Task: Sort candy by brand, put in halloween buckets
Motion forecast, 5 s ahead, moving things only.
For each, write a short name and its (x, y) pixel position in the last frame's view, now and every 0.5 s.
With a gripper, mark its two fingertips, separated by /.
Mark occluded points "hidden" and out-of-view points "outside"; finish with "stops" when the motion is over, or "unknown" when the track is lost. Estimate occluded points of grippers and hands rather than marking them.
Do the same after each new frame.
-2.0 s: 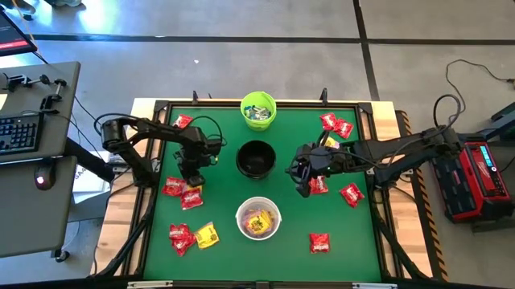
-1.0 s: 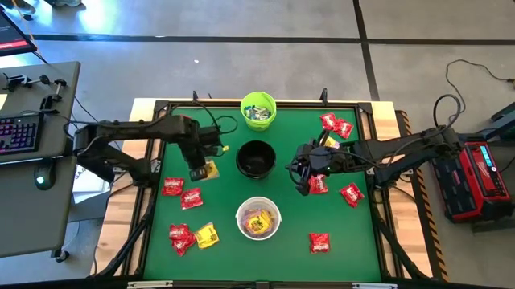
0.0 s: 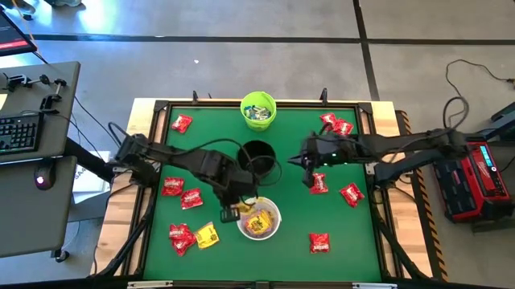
yellow candy packet: (243, 205) (254, 211) (262, 219) (263, 221) (264, 221) (264, 219) stops
robot's left gripper: (233, 200)/(233, 200) (246, 205)/(246, 205) (253, 219)/(253, 219) (252, 225)/(252, 225) (255, 226)/(255, 226) (258, 210)/(258, 213) (264, 220)/(265, 222) (267, 221)/(267, 221) (263, 216)/(263, 216) (264, 216)/(264, 216) (272, 219)/(272, 219)
robot's right gripper: (287, 160)/(287, 160) (308, 151)/(308, 151) (307, 164)/(307, 164) (309, 164)/(309, 164) (311, 160)/(311, 160) (315, 154)/(315, 154) (317, 154)/(317, 154) (317, 152)/(317, 152) (318, 149)/(318, 149) (323, 151)/(326, 147) (325, 148)/(334, 144)

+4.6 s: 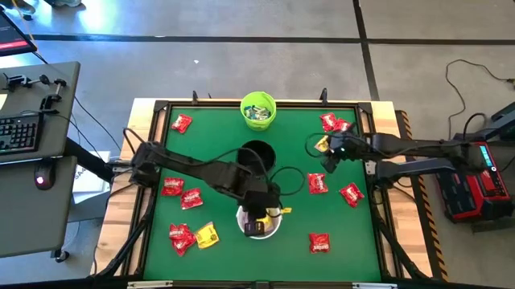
yellow candy packet: (327, 144) (327, 144) (327, 144) (325, 147) (316, 151) (297, 163) (270, 194) (254, 215) (256, 216) stops
robot's left gripper: (264, 216)/(264, 216) (272, 220)/(272, 220) (268, 225)/(268, 225) (267, 220)/(267, 220) (263, 208)/(263, 208) (246, 204)/(246, 204) (231, 197)/(231, 197) (227, 200)/(227, 200) (224, 206)/(224, 206) (223, 206)/(223, 206) (220, 212)/(220, 212)
robot's right gripper: (323, 152)/(328, 147) (326, 146)/(336, 142) (328, 153)/(337, 148) (331, 150)/(332, 150) (320, 149)/(320, 149) (302, 157)/(302, 157) (273, 190)/(273, 190) (256, 210)/(256, 210) (257, 213)/(258, 213) (254, 220)/(262, 214) (278, 190)/(278, 190)

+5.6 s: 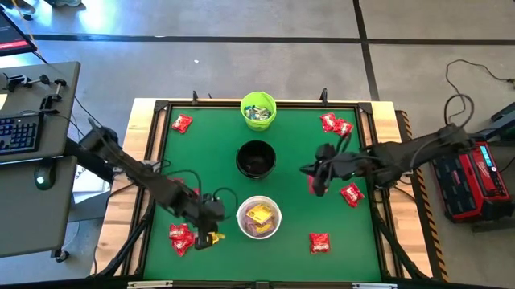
yellow candy packet: (206, 235) (206, 235) (206, 235) (205, 236) (203, 235) (216, 226) (238, 214) (253, 212) (258, 219) (260, 222) (260, 223)
robot's left gripper: (217, 229)/(217, 231) (193, 237)/(194, 243) (198, 229)/(201, 235) (196, 230)/(198, 236) (193, 232)/(193, 232) (207, 229)/(207, 229) (232, 208)/(232, 208) (248, 211)/(248, 211) (251, 217)/(251, 218) (249, 205)/(250, 209) (252, 198)/(252, 200)
robot's right gripper: (300, 169)/(300, 169) (302, 158)/(302, 158) (302, 159)/(302, 159) (303, 157)/(303, 157) (304, 155)/(304, 155) (304, 155)/(304, 155) (304, 155)/(304, 155) (304, 158)/(304, 158) (304, 162)/(304, 161) (312, 172)/(317, 166) (320, 177)/(328, 174)

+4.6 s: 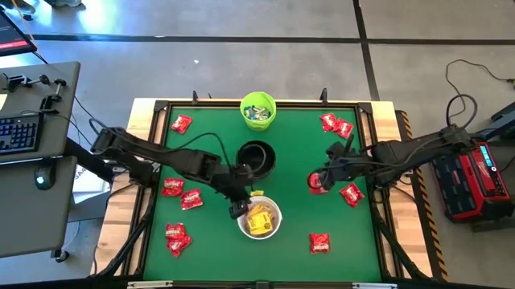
red Skittles packet: (317, 183) (317, 183) (317, 183) (315, 184) (305, 180) (282, 167) (255, 155) (254, 163) stops
robot's left gripper: (249, 199)/(251, 203) (254, 203)/(254, 205) (249, 207)/(249, 207) (229, 189)/(228, 190) (228, 173)/(228, 174) (225, 172)/(225, 172) (223, 168)/(223, 168) (223, 167)/(223, 167) (223, 167)/(223, 167) (222, 170)/(222, 170) (207, 182)/(207, 182)
robot's right gripper: (317, 171)/(324, 165) (319, 177)/(327, 175) (317, 180)/(322, 178) (315, 181)/(317, 180) (308, 178)/(308, 178) (290, 160)/(290, 160) (260, 147)/(260, 147) (258, 158)/(258, 158) (256, 161)/(256, 161) (252, 163)/(256, 158) (248, 143)/(248, 142)

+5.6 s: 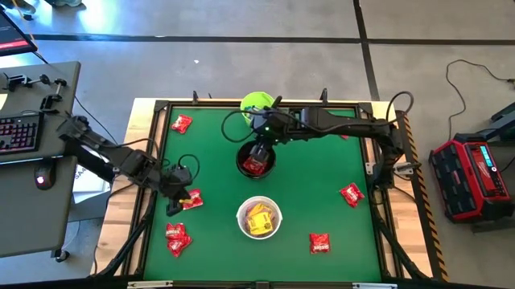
red Skittles packet: (192, 198) (192, 198) (192, 198) (192, 198) (190, 199) (188, 201) (191, 203) (201, 197) (224, 172) (251, 147) (257, 148)
robot's left gripper: (190, 198)/(190, 198) (185, 201)/(185, 201) (184, 198)/(185, 203) (182, 200)/(186, 209) (180, 198)/(184, 207) (180, 205)/(180, 206) (182, 206)/(182, 206) (192, 205)/(192, 205) (216, 175)/(216, 175) (248, 147)/(248, 147) (251, 147)/(251, 147)
robot's right gripper: (256, 138)/(256, 138) (255, 150)/(255, 150) (288, 156)/(288, 156) (289, 159)/(289, 159) (289, 159)/(289, 159) (290, 156)/(290, 156) (290, 156)/(290, 156) (290, 155)/(290, 155) (290, 153)/(290, 153) stops

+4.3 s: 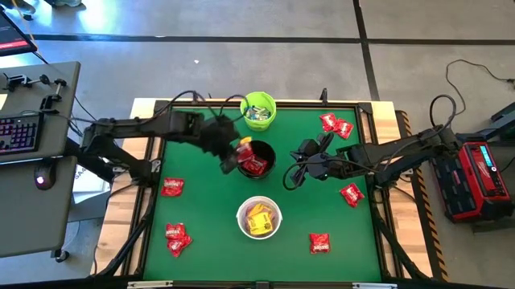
red Skittles packet: (243, 153) (258, 143) (256, 155) (259, 162) stops
robot's left gripper: (236, 155)/(236, 155) (256, 142)/(256, 142) (251, 156)/(251, 156) (250, 160)/(250, 160) (258, 162)/(258, 162) (256, 162)/(257, 164) (256, 158)/(258, 163) (253, 148)/(255, 155) (223, 173)/(222, 179) (187, 210)/(185, 215) (173, 225)/(172, 233)

